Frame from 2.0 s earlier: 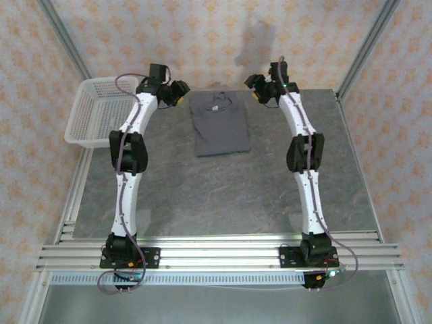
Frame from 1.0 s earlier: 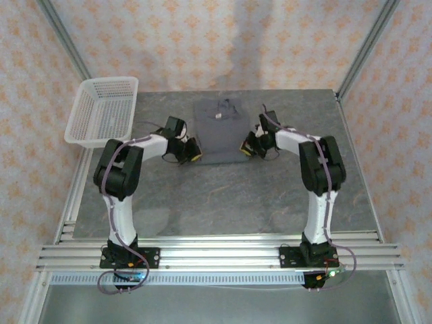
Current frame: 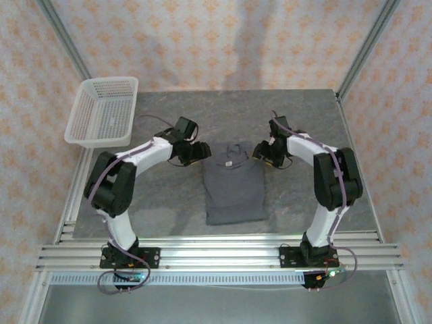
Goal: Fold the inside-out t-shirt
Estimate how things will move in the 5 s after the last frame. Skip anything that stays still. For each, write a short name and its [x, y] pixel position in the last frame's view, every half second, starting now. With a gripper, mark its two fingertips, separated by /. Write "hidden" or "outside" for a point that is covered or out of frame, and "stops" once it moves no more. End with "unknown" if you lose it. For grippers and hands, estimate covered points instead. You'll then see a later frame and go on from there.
gray t-shirt: [234, 183] [231, 179] [228, 173] [224, 166] [218, 165] [216, 164] [218, 162] [219, 171] [217, 174] [218, 180] [215, 183]
robot's left gripper: [197, 159]/[208, 155] [208, 161]/[208, 161] [198, 144]/[198, 144] [192, 140]/[192, 140] [170, 144]/[181, 139] [183, 142]/[195, 134] [208, 126]/[209, 125] [208, 147]/[208, 147] [200, 155]/[201, 155] stops
robot's right gripper: [256, 157]/[267, 162] [256, 157]/[256, 157] [264, 146]/[264, 146] [251, 131]/[251, 131] [242, 130]/[251, 136] [228, 135]/[237, 140] [237, 143]/[237, 143] [241, 153]/[245, 156] [236, 140]/[245, 144] [226, 154]/[228, 154] [217, 142]/[217, 142]

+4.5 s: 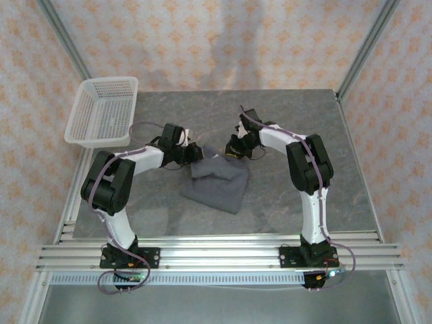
gray t-shirt: [218, 180] [215, 183] [212, 187] [209, 190] [206, 190] [203, 183] [202, 151] [205, 126] [208, 115] [211, 103] [213, 151]
robot's left gripper: [201, 156]/[203, 156] [199, 157]/[200, 156] [182, 172]/[184, 172] [182, 177]/[183, 176] [180, 178]/[182, 177] [173, 152]/[175, 152] [178, 142]/[180, 142] [174, 87]/[176, 87] [182, 176]/[182, 176] [191, 106]/[192, 105] [193, 134]/[194, 134]
robot's right gripper: [226, 154]/[229, 155] [218, 141]/[218, 141] [201, 156]/[209, 155] [204, 166]/[213, 165] [195, 165]/[195, 165] [213, 147]/[214, 147] [216, 138]/[217, 138] [226, 83]/[227, 83] [233, 169]/[233, 169] [234, 93]/[234, 93] [233, 130]/[233, 130]

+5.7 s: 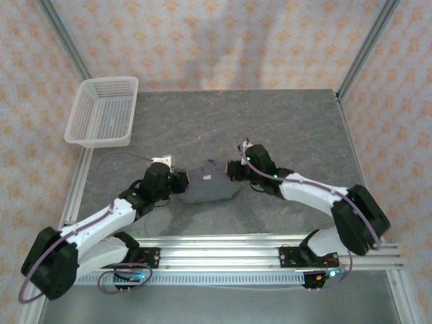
gray t-shirt: [209, 183] [210, 184] [211, 185] [209, 180] [209, 177] [210, 179] [209, 178] [230, 174] [266, 168] [290, 165] [291, 159]
robot's left gripper: [184, 177]/[186, 176] [164, 171]/[178, 166] [178, 182]/[183, 181] [177, 171]/[177, 171] [170, 165]/[180, 161] [185, 174]/[191, 172] [175, 174]/[189, 169] [177, 184]/[194, 173] [241, 168]/[258, 161] [232, 139]/[251, 132] [192, 153]/[213, 148]
robot's right gripper: [229, 167]/[230, 167] [231, 162]/[247, 163] [232, 172]/[236, 172] [233, 158]/[233, 158] [230, 149]/[240, 152] [228, 168]/[234, 169] [238, 162]/[251, 168] [251, 164]/[264, 174] [276, 165]/[287, 179] [294, 163]/[297, 181] [285, 160]/[286, 174]

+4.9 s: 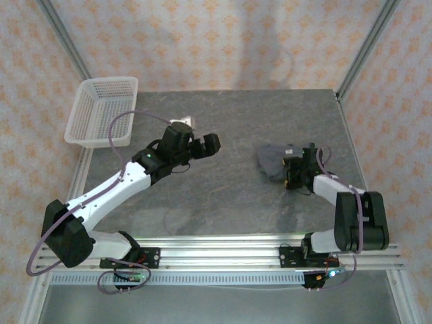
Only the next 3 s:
gray t-shirt: [289, 163] [302, 137] [309, 110] [311, 104] stops
robot's left gripper: [196, 146]/[217, 140] [182, 160]/[203, 155] [176, 164]/[198, 158] [146, 160]/[171, 153] [118, 169]/[144, 162] [127, 161]/[150, 158] [127, 154]/[151, 150]
robot's right gripper: [285, 164]/[286, 179] [297, 138]/[298, 149] [305, 112]/[307, 122] [308, 105]/[316, 124] [309, 169]/[328, 181] [294, 149]/[316, 155] [293, 147]/[315, 153]

